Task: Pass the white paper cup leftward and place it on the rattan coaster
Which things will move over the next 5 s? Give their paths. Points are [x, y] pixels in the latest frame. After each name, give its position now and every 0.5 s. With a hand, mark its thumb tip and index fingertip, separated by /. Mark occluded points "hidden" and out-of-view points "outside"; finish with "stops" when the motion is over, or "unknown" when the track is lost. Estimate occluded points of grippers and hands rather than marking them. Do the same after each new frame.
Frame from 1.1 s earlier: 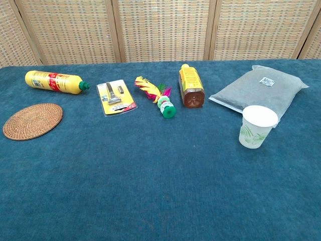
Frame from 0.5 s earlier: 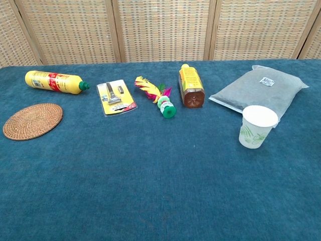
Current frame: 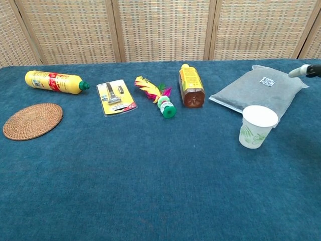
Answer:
white paper cup with green leaf print: [257, 127] [257, 127] [253, 126] [222, 121] [163, 119] [135, 138] stops
left robot hand: outside outside outside outside outside outside outside outside [7, 105]/[46, 35] [88, 134]/[140, 79] [130, 156]/[184, 112]
right robot hand: [320, 122]/[289, 75] [284, 136]/[254, 92] [261, 139]/[239, 107] [222, 133]/[206, 110] [163, 131]/[146, 108] [130, 150]/[113, 124] [147, 136]/[116, 93] [241, 100]/[199, 51] outside outside outside

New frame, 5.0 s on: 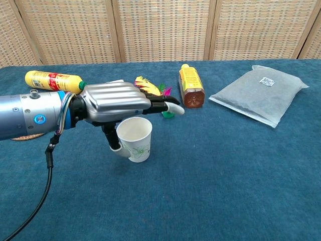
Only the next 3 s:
white paper cup with green leaf print: [135, 139] [134, 138] [124, 124] [45, 98] [19, 103] [22, 107] [23, 106]
left robot hand: [130, 156]/[184, 112] [131, 154]/[169, 127] [124, 138]/[147, 118] [49, 108]/[67, 90] [24, 111]/[39, 93] [25, 113]/[45, 87] [22, 110]/[50, 72]

